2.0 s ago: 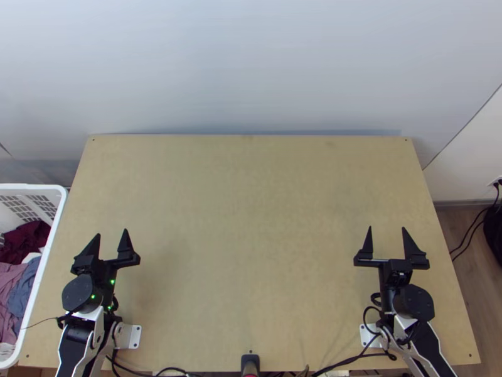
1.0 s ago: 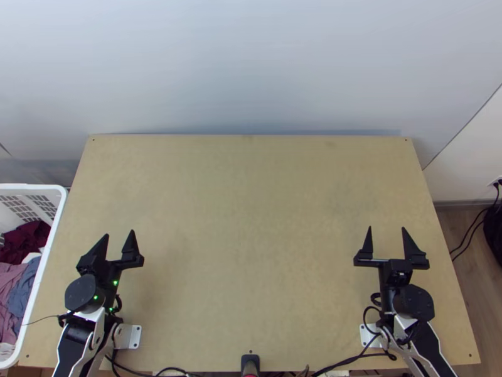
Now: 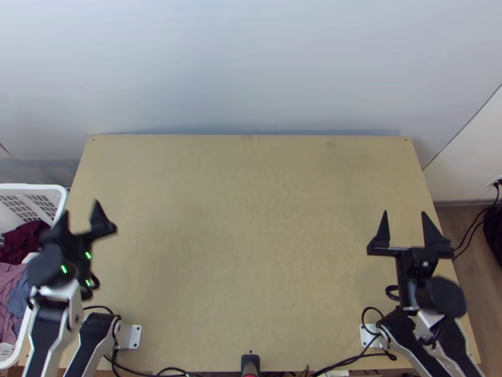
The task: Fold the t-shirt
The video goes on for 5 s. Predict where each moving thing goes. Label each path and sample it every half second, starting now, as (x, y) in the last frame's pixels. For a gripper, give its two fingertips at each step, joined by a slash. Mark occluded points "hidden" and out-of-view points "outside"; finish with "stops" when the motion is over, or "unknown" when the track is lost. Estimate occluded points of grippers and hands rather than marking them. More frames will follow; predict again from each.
blue t-shirt: (23, 292) (23, 292) (23, 292) (23, 292) (23, 292) (23, 291) (16, 281) (12, 229) (44, 186) (129, 186) (217, 200)
robot's left gripper: (70, 210)/(102, 200) outside/(17, 177) outside outside (17, 307)/(24, 285) (29, 307)/(32, 299) outside outside outside (108, 157)/(110, 156) (218, 173)/(219, 173)
robot's right gripper: (384, 209)/(424, 211) (382, 187)/(422, 190) (376, 184)/(416, 186) (369, 185)/(408, 185) (364, 186)/(401, 183) (362, 187)/(400, 184) (365, 184)/(403, 181) (373, 178)/(413, 178) (385, 180)/(426, 181) (399, 176)/(442, 181) (413, 180)/(457, 187)

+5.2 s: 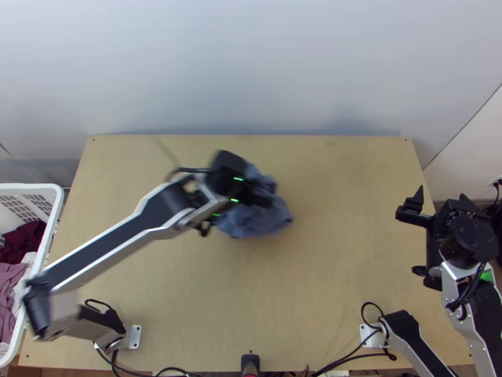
blue t-shirt: (253, 206) (274, 227) (274, 227) (274, 227) (274, 227) (274, 227) (274, 226) (273, 225) (272, 225) (260, 210) (259, 168)
robot's left gripper: (255, 181)/(256, 182) (273, 198)/(301, 213) (220, 213)/(247, 226) (192, 210)/(218, 217) (195, 203)/(218, 208) (206, 203)/(210, 204) (210, 194)/(210, 194) (207, 190)/(207, 190) (204, 188)/(204, 188) (186, 171)/(186, 171) (135, 121)/(135, 121)
robot's right gripper: (419, 183)/(463, 192) (415, 188)/(457, 197) (367, 203)/(403, 204) (328, 233)/(358, 229) (320, 233)/(350, 229) (318, 232)/(348, 228) (302, 249)/(329, 241) (298, 251)/(323, 246) (302, 245)/(310, 244) (319, 209)/(319, 209) (361, 149)/(362, 149)

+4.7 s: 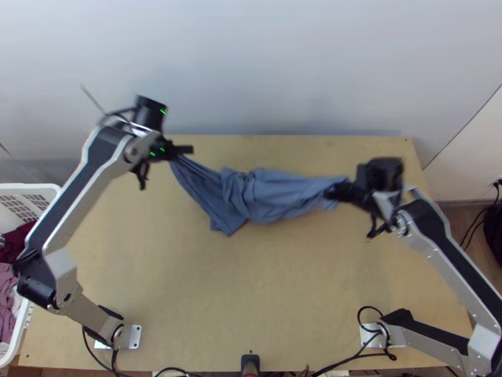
blue t-shirt: (253, 196) (263, 149) (263, 126) (273, 162) (282, 198) (282, 207) (278, 200) (280, 198) (287, 198) (291, 199) (291, 199)
robot's left gripper: (169, 152)/(169, 152) (105, 98)/(105, 98) (18, 64)/(18, 64) outside (2, 153)/(2, 153) (103, 186)/(103, 186) (124, 154)/(124, 154) (157, 133)/(157, 133) (219, 115)/(219, 115) (256, 121)/(256, 121) (241, 110)/(241, 110)
robot's right gripper: (333, 185)/(334, 185) (384, 128)/(384, 128) (444, 97)/(444, 97) (493, 91)/(494, 91) (497, 134)/(498, 134) (403, 134)/(404, 134) (368, 121)/(368, 122) (356, 136)/(356, 136) (384, 147)/(385, 147) (375, 150)/(389, 157) (339, 147)/(365, 156)

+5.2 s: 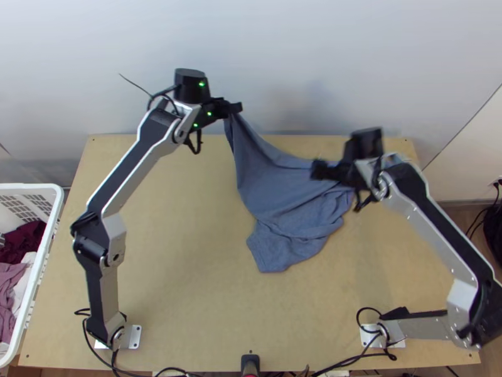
blue t-shirt: (291, 198) (289, 196) (288, 195) (287, 193) (281, 177) (251, 162) (246, 151) (250, 140) (255, 188) (254, 234) (242, 221)
robot's left gripper: (228, 103)/(228, 103) (206, 109)/(206, 109) (198, 114)/(198, 114) (193, 114)/(193, 114) (173, 109)/(173, 109) (136, 94)/(136, 94) (44, 67)/(44, 67) outside outside (5, 182)/(5, 182) (82, 157)/(82, 157)
robot's right gripper: (309, 167)/(337, 172) (262, 233)/(289, 225) (249, 256)/(273, 244) (260, 250)/(266, 247) (282, 207)/(282, 207) (338, 135)/(338, 135) (412, 84)/(412, 84) outside outside (499, 150)/(499, 150) (390, 131)/(390, 131)

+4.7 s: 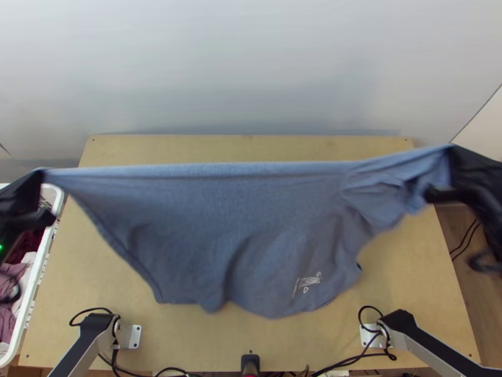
blue t-shirt: (245, 225) (241, 218) (237, 203) (236, 190) (237, 196) (237, 205) (238, 209) stops
robot's left gripper: (39, 167)/(39, 167) (99, 151)/(99, 151) (112, 135)/(112, 135) (124, 119)/(124, 119) (131, 136)/(131, 136) (129, 160)/(129, 160) (131, 177)/(131, 177) (133, 196)/(133, 196) (135, 205)/(140, 203) (134, 226)/(154, 217) (138, 255)/(160, 247)
robot's right gripper: (451, 140)/(451, 140) (366, 124)/(366, 124) (339, 113)/(339, 113) (331, 104)/(331, 104) (328, 126)/(328, 126) (325, 158)/(325, 158) (325, 180)/(325, 180) (329, 191)/(329, 191) (324, 195)/(336, 196) (324, 186)/(351, 191) (327, 196)/(356, 201)

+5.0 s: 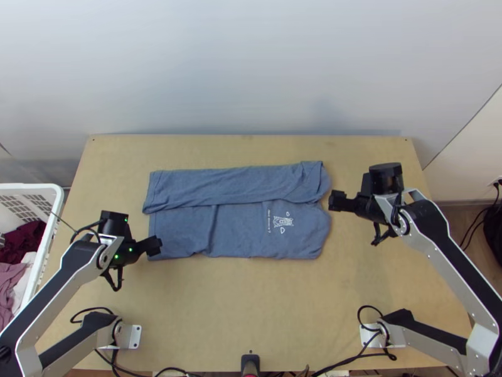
blue t-shirt: (238, 212) (238, 212) (238, 212) (239, 212) (239, 210) (241, 202) (242, 194) (239, 188) (238, 184) stops
robot's left gripper: (138, 255)/(160, 247) (146, 257)/(160, 252) (154, 246)/(154, 246) (146, 234)/(146, 234) (142, 232)/(142, 232) (136, 223)/(136, 223) (131, 193)/(131, 193) (136, 164)/(136, 164) (142, 165)/(145, 163) (136, 175)/(158, 166) (139, 188)/(162, 181)
robot's right gripper: (327, 196)/(356, 201) (323, 214)/(351, 216) (316, 240)/(344, 239) (302, 258)/(327, 257) (298, 255)/(320, 255) (306, 232)/(306, 232) (311, 191)/(311, 191) (309, 161)/(309, 161) (304, 165)/(308, 166) (298, 154)/(320, 161) (283, 153)/(307, 157)

